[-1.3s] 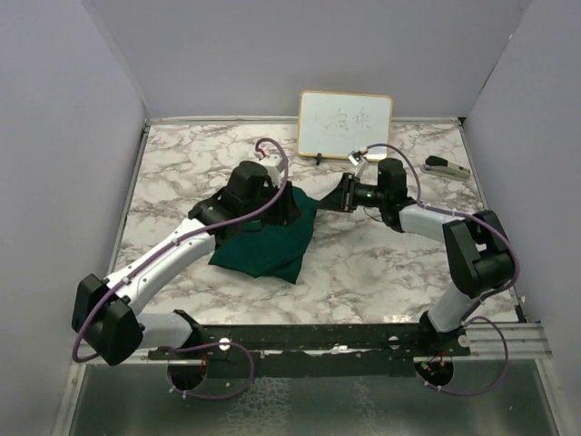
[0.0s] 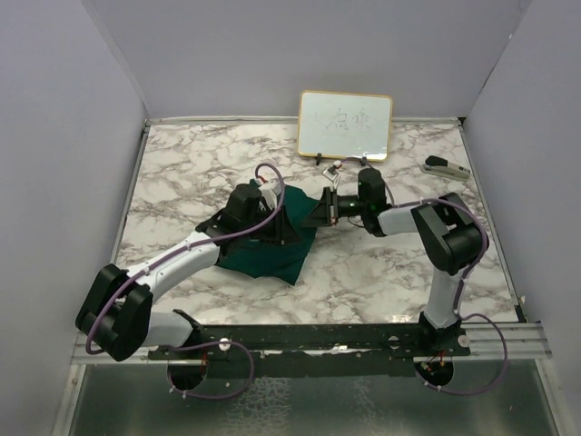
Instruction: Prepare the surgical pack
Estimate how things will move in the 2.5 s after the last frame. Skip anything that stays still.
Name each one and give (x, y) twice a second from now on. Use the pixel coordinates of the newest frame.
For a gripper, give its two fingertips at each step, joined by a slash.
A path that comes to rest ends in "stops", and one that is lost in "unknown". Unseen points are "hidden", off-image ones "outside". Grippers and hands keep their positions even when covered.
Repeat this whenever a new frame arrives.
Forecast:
robot's left gripper: (299, 239)/(302, 239) (284, 262)/(286, 262) (279, 236)/(283, 236) (252, 208)/(257, 207) (223, 150)/(238, 151) (186, 106)/(215, 116)
robot's right gripper: (301, 224)/(301, 225) (302, 246)/(303, 246) (295, 203)/(296, 204) (307, 214)/(308, 215) (338, 189)/(349, 184) (403, 142)/(439, 124)

